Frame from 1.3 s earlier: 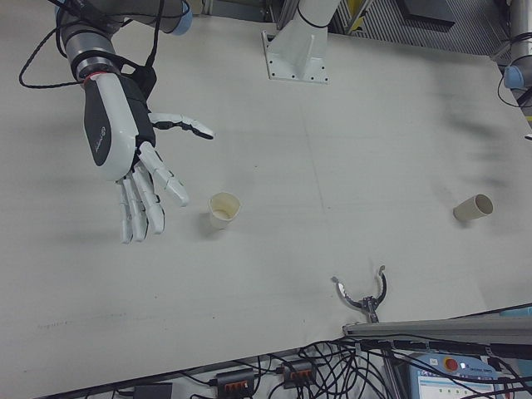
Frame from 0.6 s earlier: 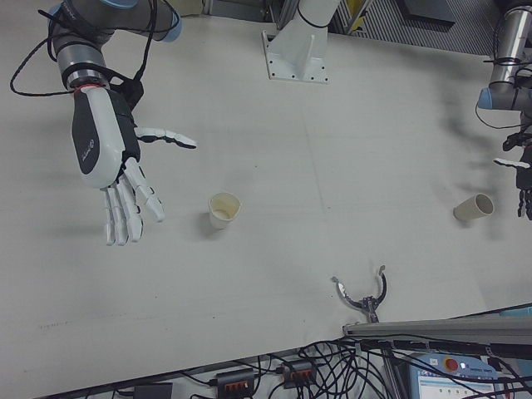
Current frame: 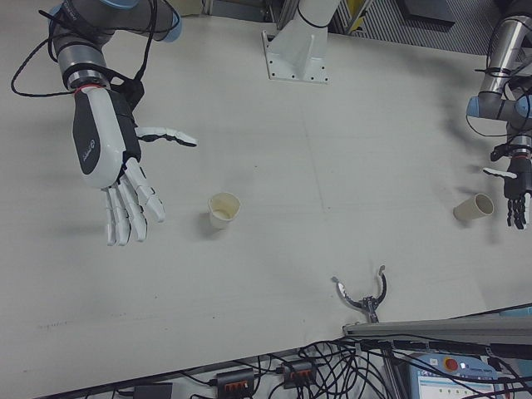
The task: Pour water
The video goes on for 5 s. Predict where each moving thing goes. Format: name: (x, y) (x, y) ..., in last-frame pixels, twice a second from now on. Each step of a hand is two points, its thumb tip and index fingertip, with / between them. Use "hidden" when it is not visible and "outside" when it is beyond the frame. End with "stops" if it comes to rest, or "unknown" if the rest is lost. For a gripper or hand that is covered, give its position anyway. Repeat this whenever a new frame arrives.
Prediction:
beige paper cup: (473, 208) (473, 208) (473, 208) (473, 208) (472, 207) (471, 207) (471, 206) (471, 205) (475, 205) (476, 199) (475, 192)
left robot hand: (196, 144)/(162, 219) (197, 142)/(162, 220) (199, 141)/(163, 221) (200, 140)/(163, 221) (200, 140)/(165, 222) (201, 140)/(167, 222) (202, 139)/(169, 222) (204, 138)/(171, 222) (204, 138)/(172, 222) (212, 147)/(184, 227) (223, 159)/(200, 233)
right robot hand: (483, 170)/(525, 228) (477, 175)/(517, 232) (470, 180)/(509, 237) (464, 184)/(501, 241) (459, 186)/(494, 241) (455, 187)/(487, 240) (455, 191)/(478, 229) (456, 196)/(469, 218) (460, 198)/(470, 212) (461, 193)/(471, 205) (462, 185)/(471, 198)

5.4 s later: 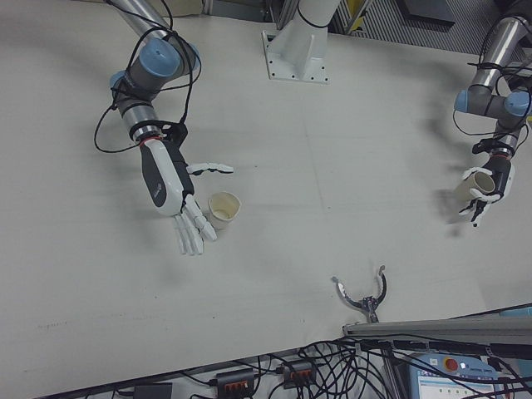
white paper cup with cream interior: (224, 210) (224, 210) (224, 210) (224, 210) (224, 210) (225, 209) (225, 206) (228, 201) (239, 193) (259, 178) (291, 157)
beige paper cup: (475, 186) (475, 186) (475, 186) (475, 186) (475, 185) (475, 185) (475, 185) (470, 187) (457, 190) (427, 185) (379, 172)
left robot hand: (233, 170)/(214, 239) (231, 175)/(216, 238) (230, 181)/(218, 240) (232, 187)/(217, 247) (236, 188)/(222, 248) (241, 188)/(230, 247) (241, 189)/(231, 233) (243, 186)/(237, 224) (251, 175)/(254, 228) (267, 161)/(281, 218) (291, 142)/(320, 192)
right robot hand: (463, 178)/(471, 191) (464, 178)/(471, 191) (464, 178)/(471, 191) (463, 178)/(471, 191) (463, 178)/(470, 191) (463, 178)/(470, 191) (463, 178)/(470, 191) (458, 179)/(465, 192) (446, 181)/(451, 195) (417, 175)/(419, 190) (369, 160)/(368, 177)

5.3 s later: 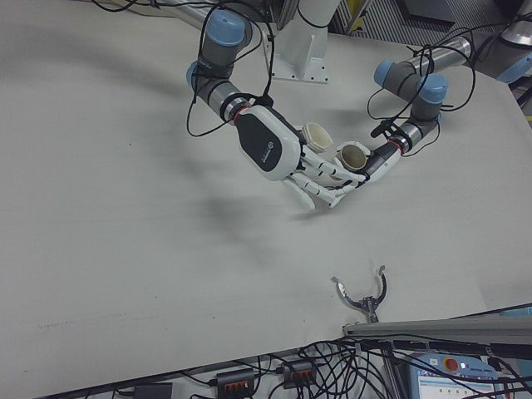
white paper cup with cream interior: (311, 143) hidden hidden hidden hidden hidden (271, 140) (245, 143) (230, 145) stops
beige paper cup: (347, 163) (339, 160) (331, 157) (344, 159) (389, 172) (434, 184) (470, 193) (486, 194) (495, 196) stops
left robot hand: (306, 131)/(346, 175) (321, 133)/(360, 170) (337, 136)/(375, 166) (337, 135)/(375, 166) (315, 128)/(351, 172) (293, 122)/(327, 178) (270, 119)/(302, 183) (242, 120)/(273, 187) (226, 122)/(256, 190) (225, 123)/(255, 192) (225, 124)/(254, 195)
right robot hand: (338, 150)/(335, 169) (331, 147)/(327, 166) (324, 144)/(319, 164) (337, 147)/(333, 167) (380, 161)/(380, 178) (423, 174)/(427, 190) (457, 184)/(465, 199) (474, 186)/(483, 201) (482, 185)/(497, 206) (480, 181)/(507, 216) (478, 176)/(517, 225)

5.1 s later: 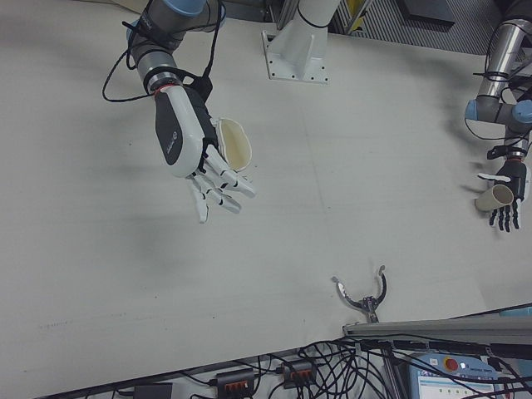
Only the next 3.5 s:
white paper cup with cream interior: (229, 149) (223, 147) (208, 161) (192, 178) (175, 196) (175, 210) (181, 223) (187, 237)
left robot hand: (224, 124)/(254, 195) (218, 122)/(247, 195) (209, 138)/(233, 202) (200, 159)/(216, 212) (190, 179)/(200, 222) (188, 179)/(185, 231) (189, 171)/(170, 240) (189, 164)/(155, 249)
right robot hand: (478, 175)/(519, 227) (488, 177)/(528, 228) (495, 171)/(530, 222) (501, 163)/(530, 213) (507, 154)/(530, 204) stops

